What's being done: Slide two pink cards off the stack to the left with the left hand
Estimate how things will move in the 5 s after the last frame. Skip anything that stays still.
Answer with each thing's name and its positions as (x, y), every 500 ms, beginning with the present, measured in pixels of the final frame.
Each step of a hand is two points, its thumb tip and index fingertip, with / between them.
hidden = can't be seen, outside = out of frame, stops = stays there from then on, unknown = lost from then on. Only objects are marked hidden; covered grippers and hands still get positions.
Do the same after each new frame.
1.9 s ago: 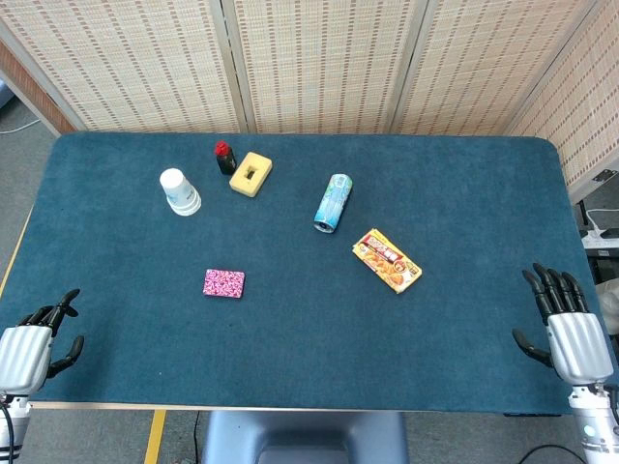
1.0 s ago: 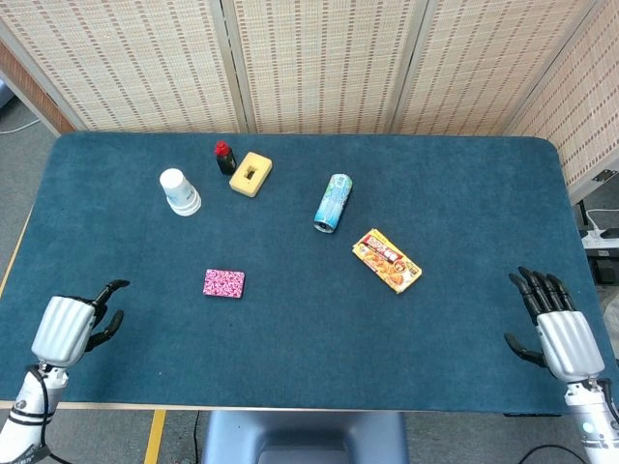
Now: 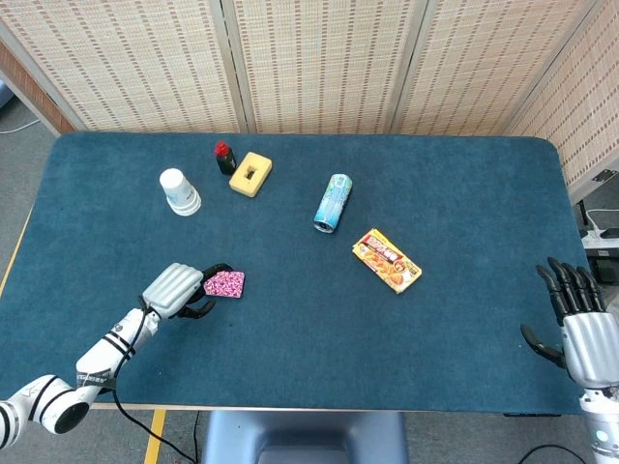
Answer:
left robot hand: (214, 302)/(232, 270) (235, 308)/(254, 271) (243, 305)/(260, 274) (244, 299)/(259, 272) (242, 304)/(255, 266) (239, 304)/(251, 264) (239, 304)/(249, 273) (233, 299)/(244, 265) (229, 297)/(238, 265) (226, 296)/(233, 267) (224, 297)/(231, 268)
right robot hand: (521, 325)/(537, 266) (536, 319)/(564, 261) (533, 320)/(558, 261) (529, 320)/(553, 261) (529, 321)/(553, 261) (528, 321)/(551, 262) (525, 322)/(546, 262) (524, 322)/(544, 263) stops

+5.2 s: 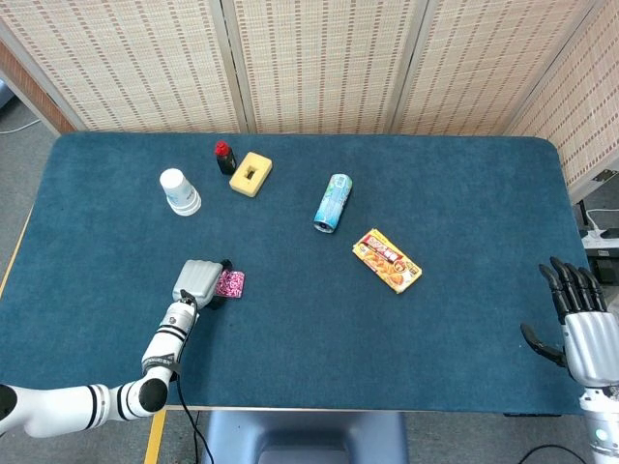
pink patterned card: (218, 283) (217, 283) (211, 283) (191, 287) (164, 297) (152, 308) stops
left robot hand: (223, 298)/(230, 268) (223, 298)/(230, 268) (215, 298)/(221, 267) (192, 302)/(199, 271) (164, 311)/(171, 281) (155, 323)/(160, 292) (156, 320)/(164, 272) (159, 312)/(167, 262) (188, 305)/(201, 261) (198, 299)/(211, 267) (198, 296)/(207, 274)

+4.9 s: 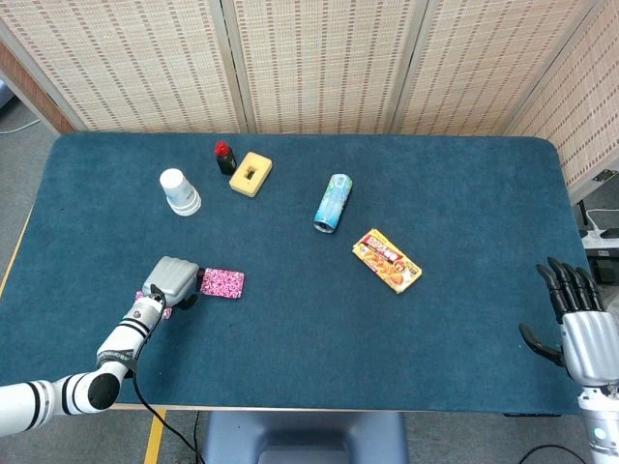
left robot hand: (195, 296)/(203, 275) (205, 298)/(219, 271) (215, 301)/(229, 264) (218, 301)/(233, 264) (221, 300)/(235, 264) (225, 300)/(236, 262) (227, 302)/(237, 265) (227, 303)/(236, 271) stops

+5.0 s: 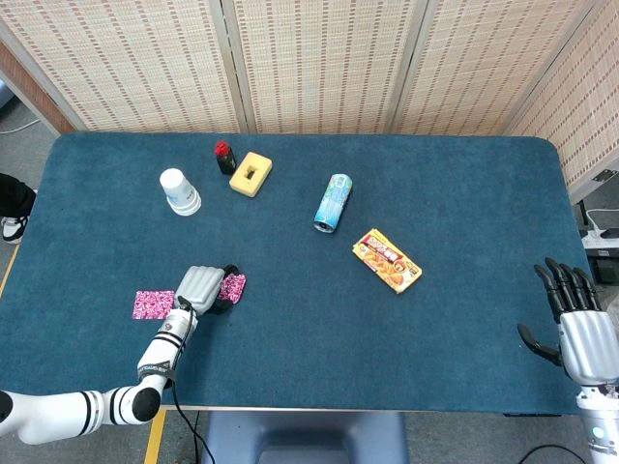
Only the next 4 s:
pink patterned card: (223, 286) (221, 284) (212, 276) (194, 270) (172, 264) (160, 262) (153, 262) (155, 255) (155, 255)
left robot hand: (231, 303)/(238, 273) (225, 301)/(233, 271) (219, 295)/(226, 266) (201, 286)/(208, 257) (180, 279)/(185, 251) (168, 277)/(174, 248) (161, 277)/(166, 248) (161, 272)/(167, 241) (151, 269)/(157, 233)

